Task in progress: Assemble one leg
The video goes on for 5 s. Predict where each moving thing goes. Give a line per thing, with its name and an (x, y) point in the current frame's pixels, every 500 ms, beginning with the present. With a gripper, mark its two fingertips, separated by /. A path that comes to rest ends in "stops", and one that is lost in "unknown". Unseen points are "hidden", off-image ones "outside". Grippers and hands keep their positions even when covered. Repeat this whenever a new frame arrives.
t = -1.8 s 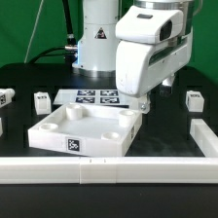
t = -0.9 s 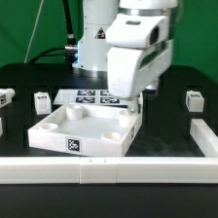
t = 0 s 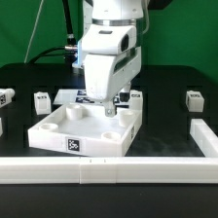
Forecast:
white square tabletop: (89, 128) (89, 128) (89, 128) (85, 130) (93, 132) (100, 134) (121, 136) (148, 141) (155, 142) stops
gripper: (112, 114)/(123, 102) (104, 123)/(115, 111) (107, 122)/(114, 115) (110, 119)/(111, 118) (110, 118)/(110, 117) (115, 120)/(115, 119) (123, 121)/(123, 119) (152, 126)/(151, 125) (156, 127)/(156, 126) (158, 134)/(153, 120) (159, 126)/(156, 113)

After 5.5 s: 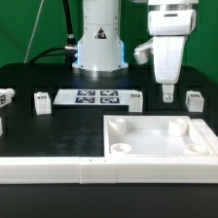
white table leg with tags: (195, 101) (195, 101) (195, 101) (195, 101) (195, 101) (195, 101) (195, 101) (195, 101) (194, 100) (190, 89) (184, 73)
gripper: (170, 100)/(172, 91) (164, 100)/(177, 92) (170, 94)/(198, 90) (177, 94)/(207, 91) (176, 92)/(205, 90) (180, 92)/(208, 90) (181, 102)/(209, 101) (181, 102)/(208, 101) (188, 102)/(201, 101) (187, 96)/(199, 95) (175, 71)/(188, 70)

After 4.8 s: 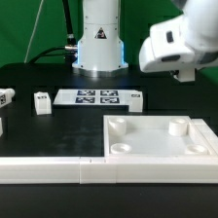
white table leg with tags: (184, 72) (184, 74) (157, 74) (151, 81) (161, 83) (173, 83) (189, 92) (194, 102) (192, 108) (193, 116) (199, 111)
gripper: (177, 73)/(190, 72) (177, 75)/(190, 73) (148, 75)/(162, 73) (137, 76)/(153, 75) (161, 77)/(177, 76) (160, 78)/(176, 77) (182, 86)/(200, 84) (184, 104)/(201, 102) (182, 106)/(199, 104) (181, 116)/(199, 113) (190, 107)/(208, 105)

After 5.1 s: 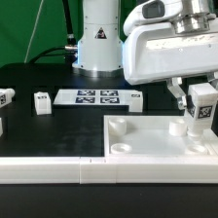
white table leg with tags: (201, 110) (200, 116) (199, 122) (199, 128) (197, 127) stops
gripper: (190, 107)/(208, 104) (187, 114)/(206, 111) (191, 115)/(210, 112) (189, 124)/(207, 122) (180, 125)/(216, 121) (178, 126)/(216, 121) (176, 114)/(216, 109) (181, 123)/outside (180, 123)/outside (188, 121)/(207, 116) (187, 120)/(208, 118)

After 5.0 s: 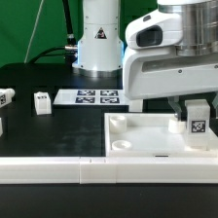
gripper: (187, 120)/(208, 118) (189, 118)/(208, 122) (196, 117)/(210, 124) (191, 114)/outside (181, 115)/outside (177, 117)/outside (187, 117)/(214, 115) (189, 117)/(210, 117) (188, 115)/(206, 120) (190, 115)/(200, 122) (186, 111)/(208, 126)

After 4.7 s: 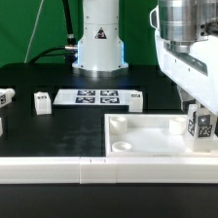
gripper: (191, 114)/(200, 122) (183, 111)/(215, 125) (181, 117)/outside (180, 120)/outside (190, 120)/(210, 118) (188, 120)/(209, 120) (188, 118)/(207, 122) (190, 117)/(203, 124) (193, 117)/(202, 125) (188, 113)/(216, 128) (185, 116)/outside

